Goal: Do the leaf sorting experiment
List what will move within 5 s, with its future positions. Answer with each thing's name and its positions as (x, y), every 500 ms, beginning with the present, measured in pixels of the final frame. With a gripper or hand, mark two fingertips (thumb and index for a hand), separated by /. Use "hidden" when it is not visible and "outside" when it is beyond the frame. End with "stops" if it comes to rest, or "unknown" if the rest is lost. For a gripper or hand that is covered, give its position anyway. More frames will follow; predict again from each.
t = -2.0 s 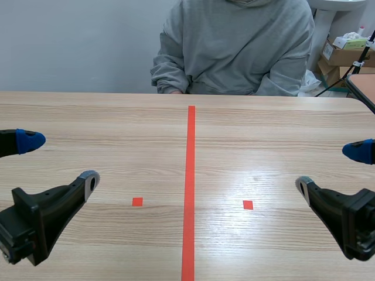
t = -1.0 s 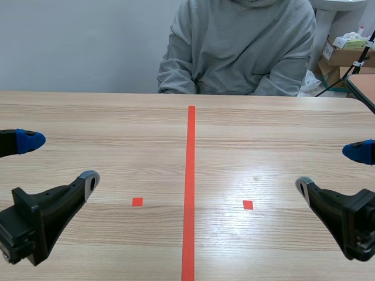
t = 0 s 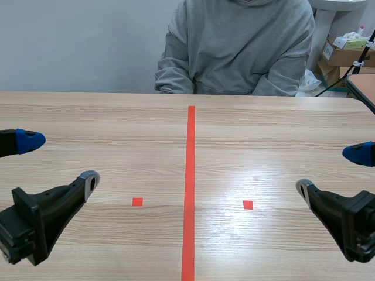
white plaque with round brown leaf: hidden hidden hidden (192, 92) (190, 160) (188, 177) stops
person's hand: outside outside outside (192, 86)/(187, 95) (197, 154)/(183, 161) (200, 171)/(179, 175) (211, 122)/(194, 121) (231, 90)/(226, 95) outside outside outside
robot's right gripper: (297, 178)/(342, 150) (297, 178)/(342, 150) (297, 178)/(342, 150) (297, 178)/(342, 150) (297, 178)/(342, 150) (297, 178)/(342, 150) (297, 178)/(342, 150) (297, 178)/(342, 150) (297, 178)/(342, 150) (297, 178)/(342, 150) (301, 154)/(346, 128)

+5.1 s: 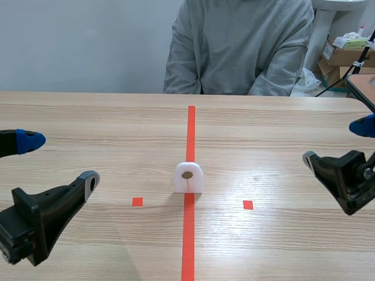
white plaque with round brown leaf: (188, 178) (188, 178) (188, 178) (188, 178) (188, 178) (188, 178) (188, 178) (245, 164) (322, 145) (349, 144) (342, 154)
robot's right gripper: (304, 150)/(348, 123) (262, 161)/(291, 133) (214, 165)/(237, 138) (186, 189)/(207, 160) (175, 188)/(193, 164) (176, 177)/(187, 164) (181, 172)/(182, 169) (201, 160)/(203, 159) (321, 126)/(324, 126) (365, 139)/(369, 139) (344, 145)/(348, 145)

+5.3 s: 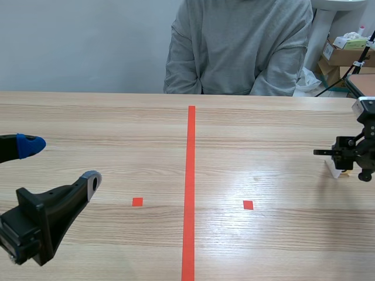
white plaque with leafy sprig: hidden hidden hidden hidden (195, 50) (185, 134) (187, 169) (192, 180) stops
person's hand: outside outside outside outside (194, 51)/(198, 61) (192, 134)/(178, 141) (196, 166)/(178, 172) (200, 173)/(179, 180) (209, 126)/(178, 132) (215, 81)/(207, 81) (231, 85)/(226, 90)
robot's right gripper: (338, 147)/(347, 147) (334, 141)/(367, 141) (308, 155)/(344, 135) (263, 177)/(289, 146) (265, 173)/(290, 147) (263, 178)/(291, 149) (263, 179)/(291, 149) (263, 179)/(291, 149) (264, 182)/(292, 152) stops

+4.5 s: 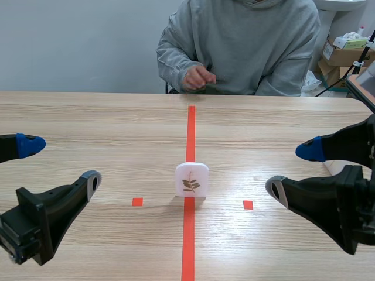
person's hand: (215, 81)/(207, 81) (231, 85)/(226, 90) (240, 51)/(243, 57) outside outside outside outside outside outside outside outside
robot's left gripper: (45, 145)/(95, 171) (45, 145)/(95, 171) (45, 145)/(95, 171) (63, 147)/(103, 181) (109, 157)/(134, 192) (148, 161)/(172, 189) (179, 167)/(204, 198) (178, 170)/(203, 201) (178, 170)/(203, 202) (187, 180)/(198, 195) (194, 181)/(194, 181)

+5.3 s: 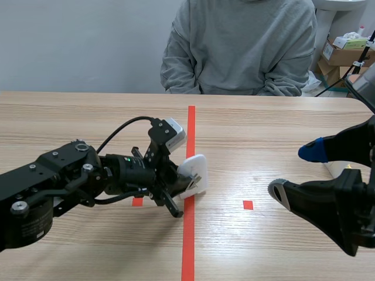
white plaque with leafy sprig: (193, 176) (120, 151) (47, 126) (37, 127) (42, 135) (45, 139) stops
robot's left gripper: (193, 178)/(193, 178) (133, 148)/(134, 148) (34, 122)/(35, 122) (36, 134)/(37, 134) (45, 141)/(45, 141) (38, 138)/(52, 142) (30, 134)/(64, 145) (60, 94)/(91, 118) (90, 149)/(119, 183) (94, 176)/(122, 211) (94, 176)/(122, 212)

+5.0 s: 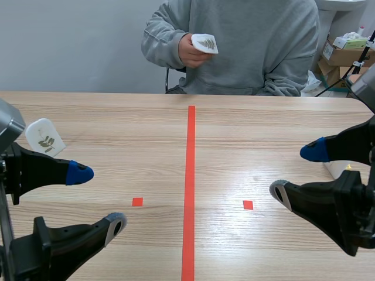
tall white plaque with fern leaf: (205, 44) (186, 131) (188, 145) stops
person's hand: (200, 42)/(206, 52) (196, 135)/(180, 139) (200, 150)/(181, 152) (202, 152)/(178, 152) outside outside outside outside outside outside outside
robot's left gripper: (94, 176)/(122, 212) (94, 168)/(122, 204) (94, 168)/(122, 204) (94, 168)/(122, 204) (94, 168)/(122, 204) (94, 168)/(122, 204) (94, 168)/(122, 204) (94, 168)/(122, 203) (127, 145)/(147, 176) (170, 120)/(188, 146) (179, 127)/(197, 152)

